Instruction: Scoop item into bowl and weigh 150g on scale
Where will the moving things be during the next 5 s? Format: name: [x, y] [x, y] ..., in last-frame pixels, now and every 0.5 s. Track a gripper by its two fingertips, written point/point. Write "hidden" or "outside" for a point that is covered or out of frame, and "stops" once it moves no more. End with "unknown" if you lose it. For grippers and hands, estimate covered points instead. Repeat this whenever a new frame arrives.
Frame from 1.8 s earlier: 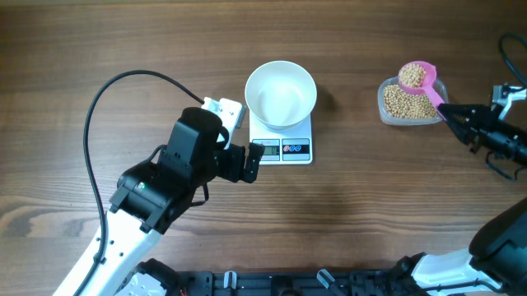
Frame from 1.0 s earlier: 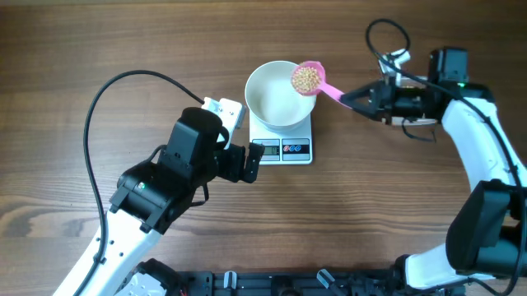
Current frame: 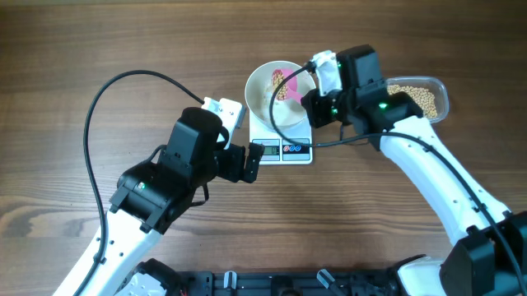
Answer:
pink scoop: [288, 86] [286, 81] [284, 75] [282, 74] [349, 66] [389, 62] hidden hidden hidden [411, 95] [412, 100]
robot's right gripper: [305, 101]/[305, 101] [312, 91]/[312, 91] [310, 88]/[310, 88] [302, 93]/[302, 92] [347, 72]/[347, 72] [427, 95]/[427, 95] [434, 105]/[434, 105] [438, 107]/[438, 107] [429, 111]/[429, 111] [413, 117]/[413, 117] [410, 117]/[410, 117]

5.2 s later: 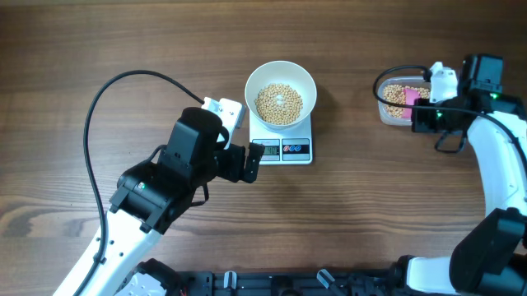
pink scoop: [413, 103] [413, 105] [412, 105] [412, 106] [413, 106] [417, 107] [422, 105] [418, 104] [413, 102] [392, 97] [354, 90]
robot's right gripper: [413, 117]/[413, 117] [414, 120]/[415, 120] [416, 121]/[416, 121] [411, 125]/[411, 125] [418, 126]/[418, 126] [421, 129]/[421, 129] [430, 125]/[430, 125] [428, 123]/[428, 124] [425, 121]/[425, 121] [419, 120]/[419, 120] [373, 110]/[373, 110]

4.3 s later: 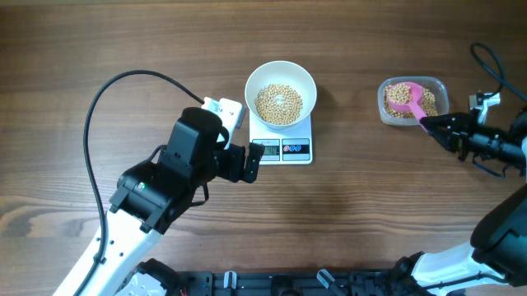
pink scoop: [408, 100] [369, 93] [331, 85] [292, 77] [291, 84] [292, 76] [288, 73] [283, 72] [339, 52] [385, 71] [424, 101]
robot's right gripper: [421, 121]/[421, 121] [399, 117]/[399, 117] [339, 97]/[339, 97] [310, 100]/[310, 100] [307, 104]/[307, 103] [312, 95]/[313, 94] [309, 93]/[309, 93] [310, 91]/[310, 91] [343, 76]/[343, 76] [436, 109]/[436, 109] [432, 117]/[432, 117]

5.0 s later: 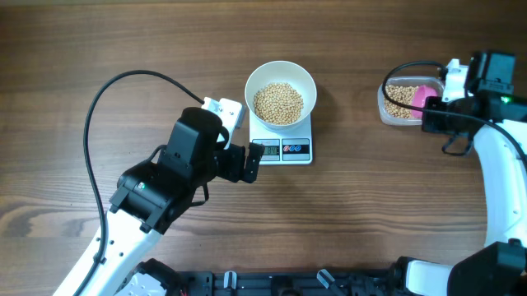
pink scoop: [424, 101] [419, 99] [413, 98] [408, 96] [406, 103] [413, 104] [407, 104] [420, 104] [423, 105] [417, 97] [413, 86]
robot's right gripper: [432, 117]/[432, 117] [435, 114]/[435, 114] [419, 115]/[419, 115] [404, 117]/[404, 117] [409, 116]/[410, 116] [422, 119]/[422, 119] [418, 122]/[418, 122] [432, 122]/[433, 122] [438, 125]/[438, 125] [434, 118]/[434, 118] [432, 112]/[432, 112]

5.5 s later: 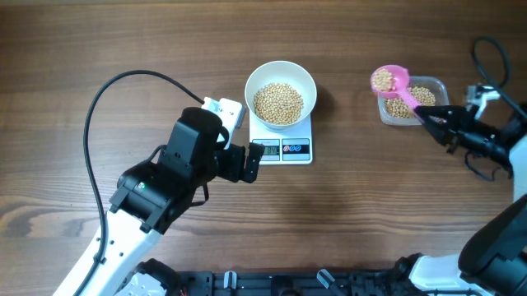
pink scoop: [394, 86] [310, 85] [291, 71] [291, 74] [289, 81] [287, 86] [288, 81] [287, 80] [284, 73] [316, 53] [381, 54]
robot's right gripper: [415, 110]/[415, 110] [343, 105]/[343, 105] [319, 91]/[319, 91] [313, 99]/[313, 99] [311, 102]/[312, 102] [314, 98]/[314, 98] [310, 96]/[310, 95] [310, 93]/[311, 93] [312, 96]/[312, 96] [327, 71]/[327, 71] [423, 82]/[423, 82]

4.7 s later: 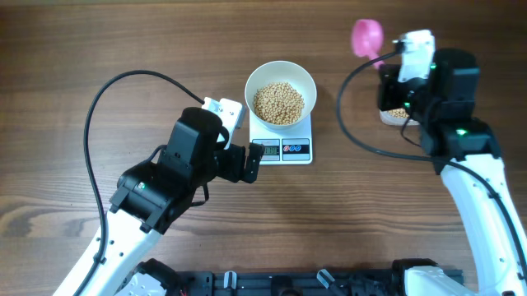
pink scoop: [368, 41] [390, 63] [413, 86] [416, 97] [407, 100] [401, 101] [405, 100] [411, 98] [396, 88] [382, 78] [360, 72]
robot's right gripper: [386, 71]/[386, 71] [442, 87]/[442, 87] [433, 112]/[433, 112] [439, 114]/[439, 114] [419, 119]/[420, 119] [404, 117]/[405, 117] [411, 116]/[412, 116] [430, 116]/[431, 116] [443, 117]/[443, 117] [432, 106]/[432, 106] [386, 87]/[386, 87]

